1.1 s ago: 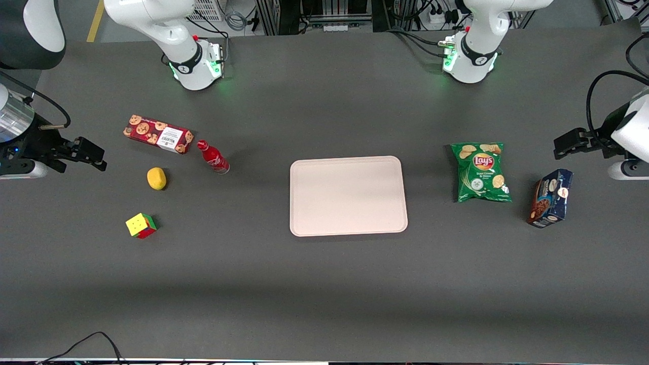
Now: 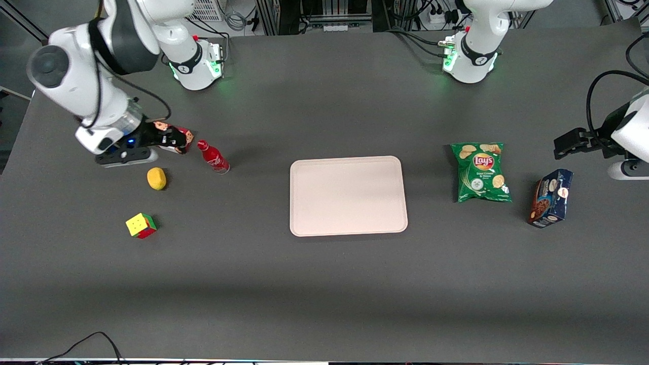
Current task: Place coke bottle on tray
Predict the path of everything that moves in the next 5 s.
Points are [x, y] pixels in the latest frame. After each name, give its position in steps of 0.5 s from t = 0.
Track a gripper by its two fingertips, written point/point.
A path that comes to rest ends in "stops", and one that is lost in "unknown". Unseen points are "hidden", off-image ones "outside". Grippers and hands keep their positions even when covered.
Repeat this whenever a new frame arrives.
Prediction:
red coke bottle: [214, 157] [214, 157] [214, 157] [214, 157] [214, 157] [210, 158] [207, 158] [255, 164] [302, 185] [308, 190] [311, 193]
gripper: [150, 155]/[181, 151] [182, 148]/[210, 144] [186, 149]/[213, 145] [190, 149]/[217, 145] [201, 149]/[210, 148] [198, 149]/[208, 147] [184, 144]/[196, 143] [236, 149]/[248, 149] [293, 176]/[304, 177] [307, 187]/[317, 188] [303, 188]/[315, 189]

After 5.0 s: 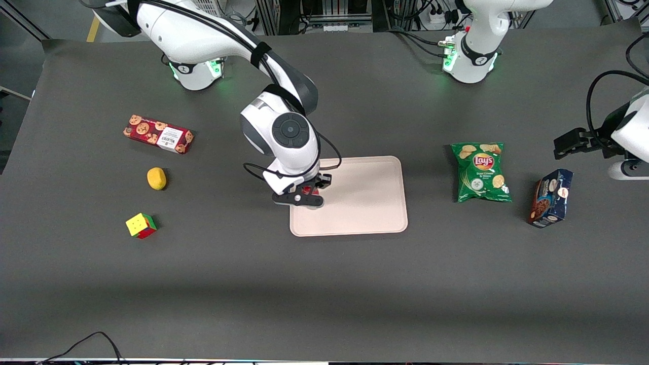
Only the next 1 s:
gripper: [304, 188]/[315, 189] [284, 191]/[315, 195] [185, 190]/[221, 193]

